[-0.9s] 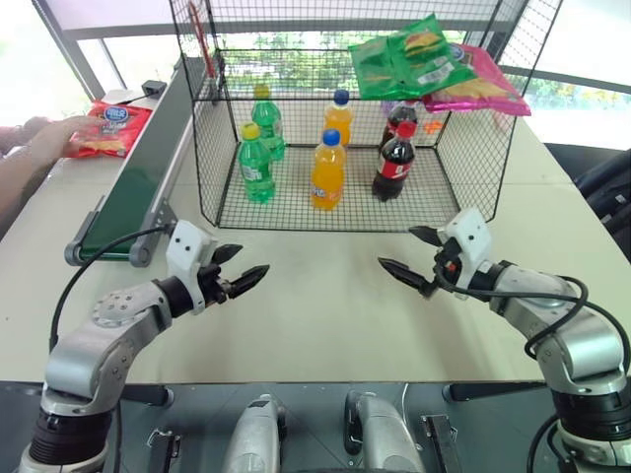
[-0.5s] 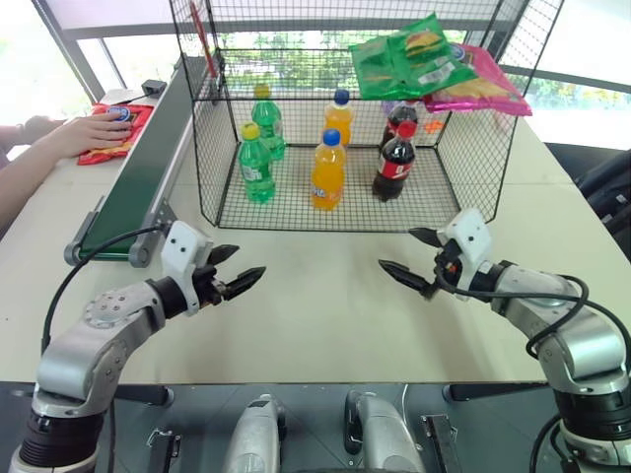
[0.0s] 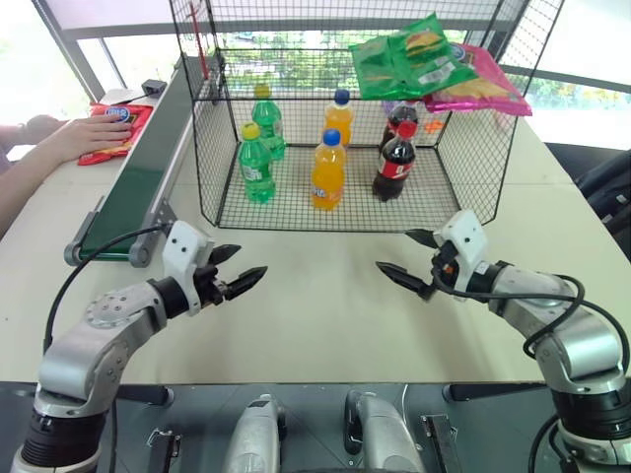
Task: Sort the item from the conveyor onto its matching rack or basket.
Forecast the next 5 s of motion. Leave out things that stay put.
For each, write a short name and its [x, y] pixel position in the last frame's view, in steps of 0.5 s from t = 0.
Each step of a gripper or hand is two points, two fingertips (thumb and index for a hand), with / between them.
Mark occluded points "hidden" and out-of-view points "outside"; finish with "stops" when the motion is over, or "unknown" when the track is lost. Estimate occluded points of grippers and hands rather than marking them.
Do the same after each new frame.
red chip bag: [113, 133] [113, 133] [146, 56] [186, 55] [185, 68] [168, 84] [152, 105] [143, 134] [136, 154] [133, 164] [142, 162]
left gripper: [242, 246]/[268, 266] [245, 247]/[271, 267] [249, 245]/[276, 266] [251, 244]/[277, 266] [205, 214]/[234, 242] [77, 191]/[98, 187] [55, 194]/[73, 175] [87, 194]/[102, 182] [96, 189]/[108, 177] [101, 180]/[109, 170] [112, 178]/[116, 170]
right gripper: [404, 232]/[376, 262] [401, 234]/[374, 264] [400, 234]/[372, 265] [399, 232]/[371, 264] [416, 224]/[388, 257] [379, 217]/[354, 254] [344, 225]/[320, 264] [358, 218]/[332, 257] [361, 216]/[335, 253] [363, 214]/[336, 252] [368, 211]/[339, 247]
human hand on the left: [53, 129]/[69, 121] [53, 129]/[68, 121] [59, 134]/[71, 128] [60, 137]/[72, 130] [54, 142]/[67, 135] [54, 137]/[67, 132] [53, 132]/[65, 129] [55, 134]/[69, 131] stops
human hand on the right: [99, 117]/[122, 116] [99, 117]/[121, 116] [134, 42]/[152, 34] [173, 47]/[192, 42] [162, 58]/[180, 48] outside outside outside outside outside outside

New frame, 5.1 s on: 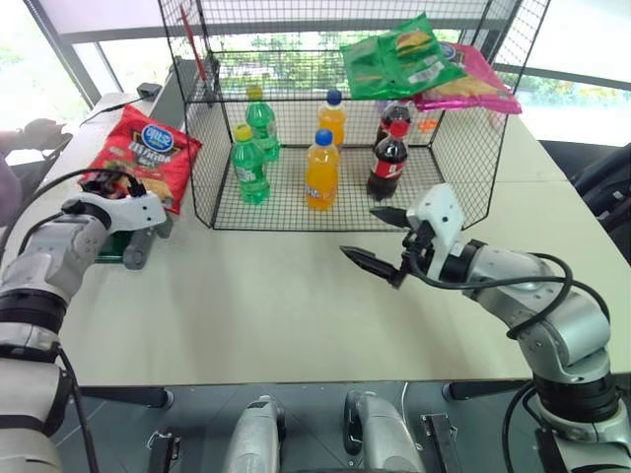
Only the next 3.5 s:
red chip bag: [144, 161] [151, 166] [62, 123] [217, 86] [259, 42] [263, 67] [273, 57] [278, 65]
left gripper: [114, 177]/[117, 170] [118, 179]/[120, 173] [26, 123]/[28, 115] [162, 65]/[158, 55] [221, 27]/[217, 18] [228, 73]/[226, 65] [257, 66]/[256, 58] [264, 90]/[248, 61]
right gripper: [369, 210]/[339, 246] [370, 208]/[340, 244] [408, 181]/[378, 219] [455, 123]/[419, 163] [490, 133]/[447, 169] [494, 134]/[451, 170] stops
human hand on the left: [58, 137]/[72, 135] [64, 143]/[78, 141] outside [56, 139]/[67, 132] [53, 138]/[64, 132] [55, 140]/[67, 128] stops

